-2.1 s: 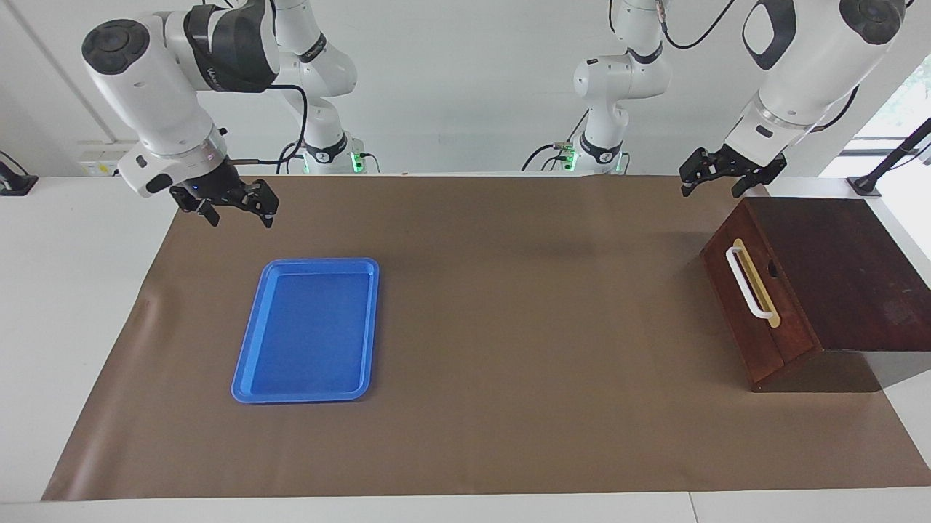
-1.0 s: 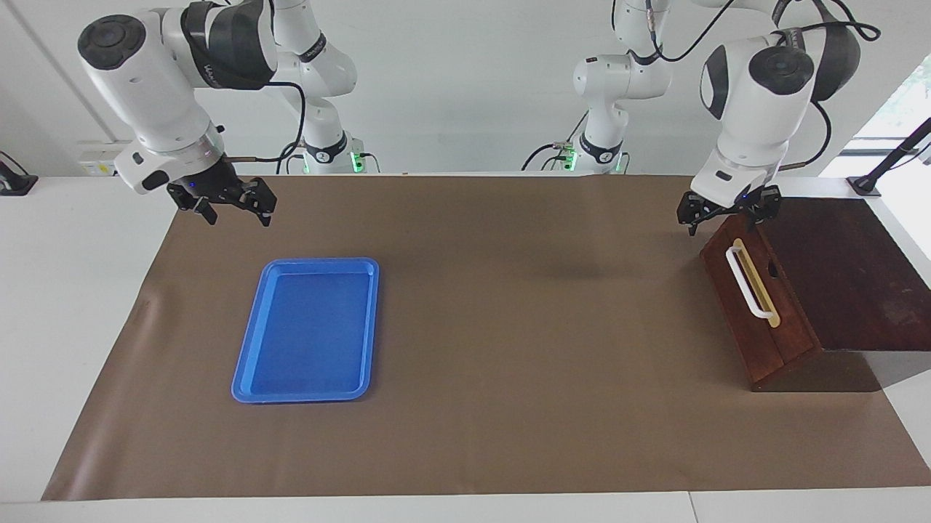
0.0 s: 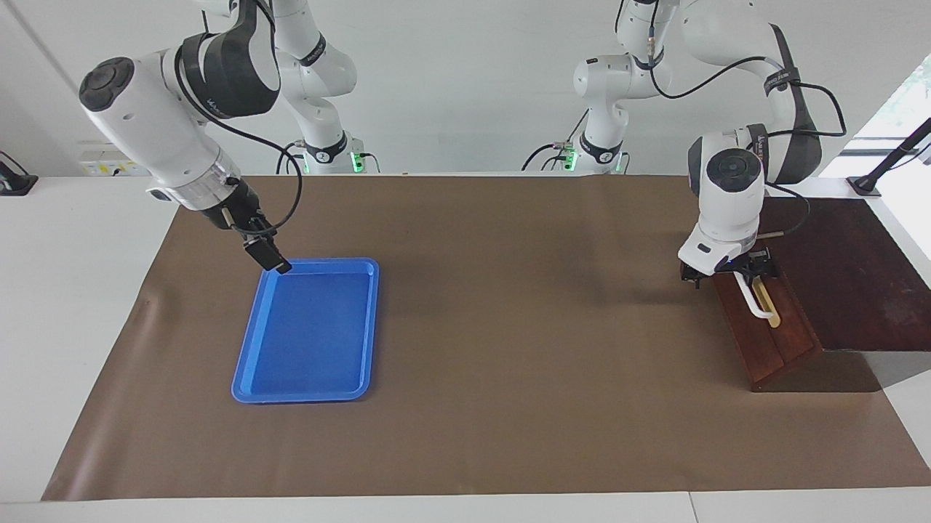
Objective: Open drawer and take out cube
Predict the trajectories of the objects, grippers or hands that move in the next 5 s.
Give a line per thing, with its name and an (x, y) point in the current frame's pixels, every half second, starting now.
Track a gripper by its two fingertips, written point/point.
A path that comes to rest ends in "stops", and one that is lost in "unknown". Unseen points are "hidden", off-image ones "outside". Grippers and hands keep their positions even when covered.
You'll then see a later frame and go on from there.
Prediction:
wooden drawer with white handle: (809, 286) (808, 286) (783, 288) (758, 288) (748, 288) (735, 288) stops
yellow cube: hidden hidden (759, 266) (733, 266) (723, 266) (708, 266) stops
robot's left gripper: (700, 286)/(748, 282) (700, 291)/(747, 285) (672, 301)/(717, 292) (639, 303)/(681, 293) (631, 303)/(673, 293) (618, 302)/(659, 293) (609, 301)/(650, 292) (619, 299)/(660, 288) (640, 277)/(681, 261) (730, 266)/(747, 233) (742, 280)/(731, 244)
robot's right gripper: (275, 237)/(287, 270) (303, 247)/(309, 284) (344, 262)/(350, 300) (393, 278)/(401, 318) (413, 281)/(419, 322) (429, 283)/(437, 323) stops

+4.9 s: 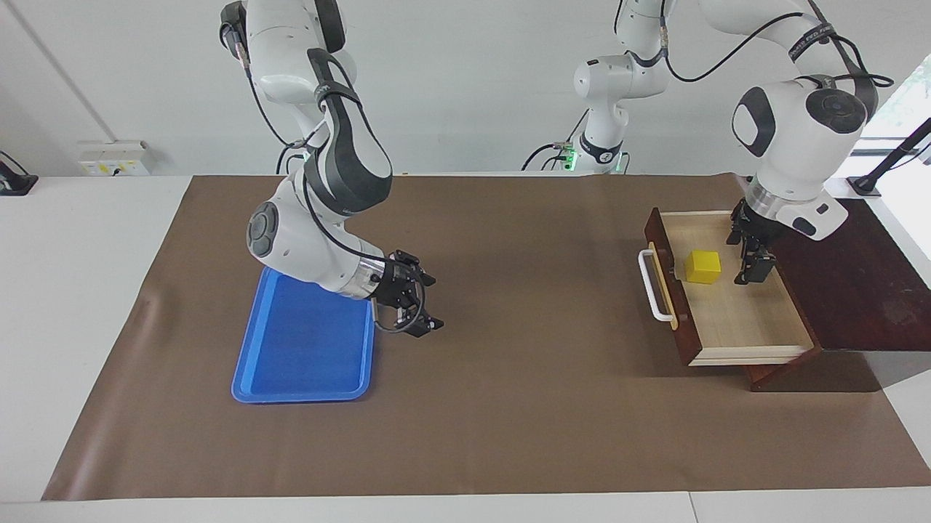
yellow cube: (703, 266) (703, 266) (703, 266) (712, 265) (670, 253) (598, 256) (562, 263) (543, 265) stops
robot's left gripper: (743, 281)/(734, 245) (728, 283)/(716, 247) (719, 284)/(708, 253) (729, 280)/(720, 259) (685, 268)/(673, 245) (612, 265)/(599, 244) (577, 276)/(564, 255) (559, 277)/(546, 257) stops
robot's right gripper: (433, 286)/(440, 325) (433, 286)/(440, 325) (433, 286)/(440, 325) (432, 286)/(440, 325) (433, 286)/(440, 325) (433, 286)/(440, 325) (437, 284)/(445, 323) (466, 270)/(479, 306) (489, 262)/(502, 298) (512, 259)/(525, 294) (522, 254)/(536, 289)

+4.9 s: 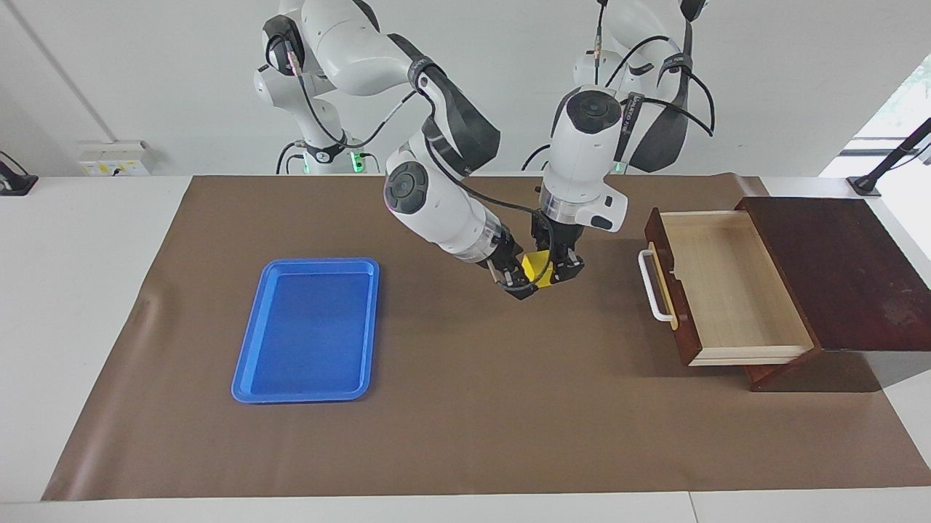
wooden drawer with white handle: (729, 288) (729, 288) (729, 288) (729, 288) (729, 288) (729, 288) (730, 288) (743, 288) (796, 286) (808, 286) (809, 286)
yellow cube: (538, 267) (539, 267) (539, 267) (532, 272) (489, 293) (358, 337) (307, 325) (310, 316) stops
robot's left gripper: (556, 281)/(543, 261) (555, 282)/(542, 262) (553, 282)/(540, 261) (561, 286)/(543, 257) (606, 296)/(590, 258) (654, 299)/(644, 260) (672, 299)/(661, 261) (690, 299)/(679, 261) (756, 295)/(742, 257) (769, 293)/(755, 256) (754, 287)/(746, 249)
robot's right gripper: (521, 254)/(534, 290) (526, 253)/(540, 287) (528, 263)/(538, 285) (525, 266)/(534, 288) (486, 289)/(491, 312) (348, 331)/(346, 356) (306, 316)/(304, 339) (311, 309)/(308, 331) stops

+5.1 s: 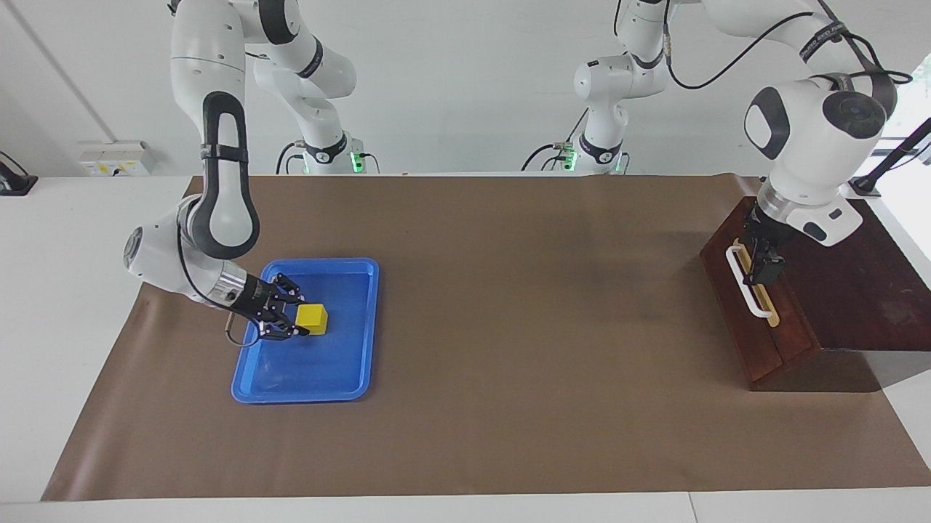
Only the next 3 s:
robot's left gripper: (752, 282)/(746, 244) (712, 224)/(740, 200) (683, 218)/(722, 204) (684, 212)/(729, 208) (685, 211)/(730, 209) stops
robot's right gripper: (312, 311)/(308, 333) (310, 299)/(305, 335) (278, 266)/(284, 301) (218, 223)/(255, 236) (196, 209)/(245, 212) (201, 210)/(252, 211) (204, 211)/(255, 211)

